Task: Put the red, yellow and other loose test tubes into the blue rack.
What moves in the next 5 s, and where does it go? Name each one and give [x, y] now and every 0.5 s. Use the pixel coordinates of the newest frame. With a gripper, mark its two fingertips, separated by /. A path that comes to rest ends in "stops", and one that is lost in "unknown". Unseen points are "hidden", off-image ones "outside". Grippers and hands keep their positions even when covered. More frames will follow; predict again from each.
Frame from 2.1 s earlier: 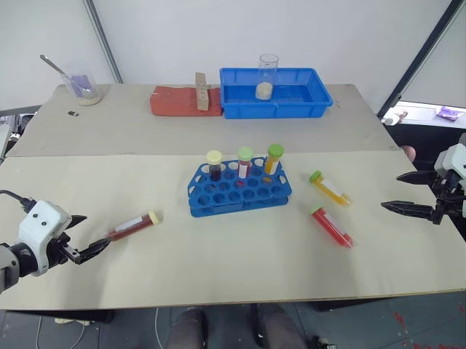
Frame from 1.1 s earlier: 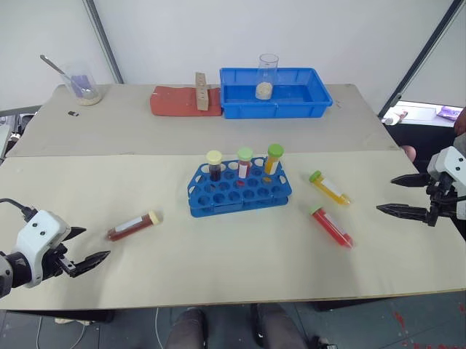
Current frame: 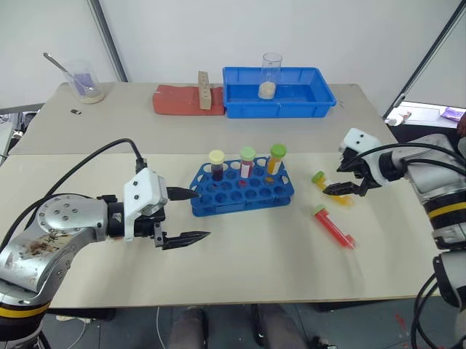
yellow test tube with green cap: [331, 189] [330, 184] [323, 177] [298, 167] [283, 167] [278, 173] [281, 182] stops
red test tube with light green cap: [332, 226] [332, 226] [332, 226] [332, 226] [332, 226] hidden hidden [332, 226] [317, 224] [298, 221] [264, 205]
left gripper: [201, 194]/[211, 233] [211, 195]/[220, 233] [216, 193]/[225, 230] [219, 186]/[232, 221] [221, 188]/[234, 221] [221, 188]/[235, 221] [222, 182]/[237, 214] [214, 207]/[219, 246] [208, 217]/[213, 257] [200, 212]/[207, 250] [192, 196]/[204, 231]
right gripper: [336, 170]/[322, 191] [329, 163]/[320, 187] [323, 159]/[314, 179] [300, 160]/[289, 168] [287, 159]/[274, 165] [286, 162]/[268, 169] [295, 164]/[268, 174] [332, 181]/[305, 201] [319, 198]/[300, 217] [297, 204]/[284, 220] [264, 195]/[251, 205]

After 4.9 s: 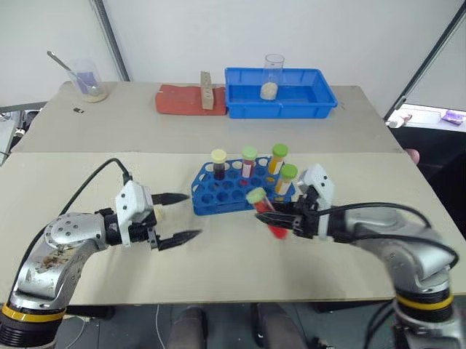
red test tube with light green cap: [267, 213] [249, 172] [248, 174] [249, 176] [252, 186] [254, 186] stops
brown test tube with cream cap: [134, 226] hidden hidden hidden [134, 226] [136, 225] [138, 223] [140, 221] [145, 211] [206, 178] [232, 173]
left gripper: [190, 196]/[202, 231] [199, 194]/[212, 228] [204, 193]/[216, 228] [203, 188]/[218, 219] [186, 180]/[204, 209] [169, 190]/[181, 219] [151, 201]/[158, 229] [145, 207]/[149, 231] [152, 200]/[156, 215] [211, 167]/[218, 179] [234, 162]/[244, 173]
right gripper: [267, 204]/[255, 215] [254, 160]/[237, 165] [255, 163]/[239, 168] [256, 164]/[239, 169] [267, 177]/[241, 192] [259, 194]/[242, 220] [251, 212]/[243, 247] [247, 223]/[245, 266] [256, 223]/[253, 264] [278, 213]/[269, 251] [288, 208]/[277, 245]

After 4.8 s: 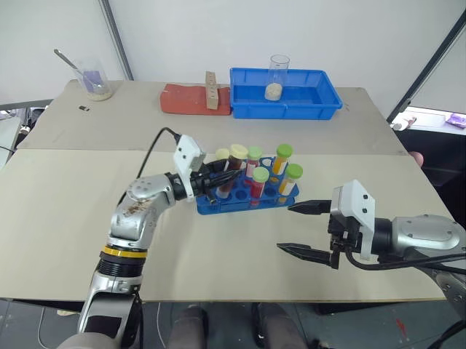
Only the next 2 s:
brown test tube with cream cap: [231, 172] [235, 176] [232, 177] [227, 186] [226, 189]
left gripper: [233, 160]/[242, 171] [234, 166]/[245, 176] [227, 169]/[242, 177] [210, 179]/[228, 199] [177, 182]/[197, 207]
right gripper: [287, 208]/[276, 245] [290, 208]/[278, 243] [298, 188]/[280, 220] [303, 177]/[286, 211] [328, 169]/[312, 202]

